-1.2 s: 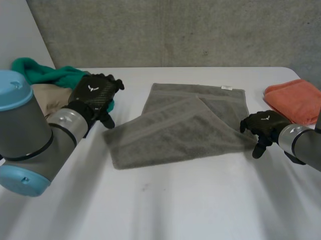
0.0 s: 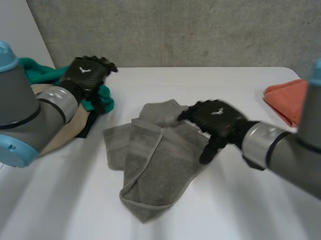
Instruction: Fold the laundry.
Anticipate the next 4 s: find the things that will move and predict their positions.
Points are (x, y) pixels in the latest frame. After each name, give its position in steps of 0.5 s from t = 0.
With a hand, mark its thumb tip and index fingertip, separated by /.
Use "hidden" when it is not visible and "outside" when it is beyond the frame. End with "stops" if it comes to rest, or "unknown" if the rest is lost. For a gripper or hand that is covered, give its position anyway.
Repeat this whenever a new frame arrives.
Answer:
gray towel: (159, 155) (158, 154) (156, 152) (143, 127) (130, 101) (144, 83) (165, 68) (179, 80) (188, 110)
left robot hand: (102, 112)/(116, 71) (125, 115)/(139, 92) (144, 104)/(151, 95) (110, 63)/(117, 54) (75, 22)/(82, 13) (74, 25)/(80, 17) (82, 39)/(86, 32) (82, 69)/(85, 60) (77, 110)/(79, 97)
right robot hand: (203, 161)/(179, 119) (217, 170)/(194, 128) (221, 185)/(196, 146) (227, 146)/(210, 119) (233, 107)/(224, 92) (239, 92)/(232, 80) (246, 83)/(239, 73) (258, 103)/(252, 92) (275, 141)/(270, 129)

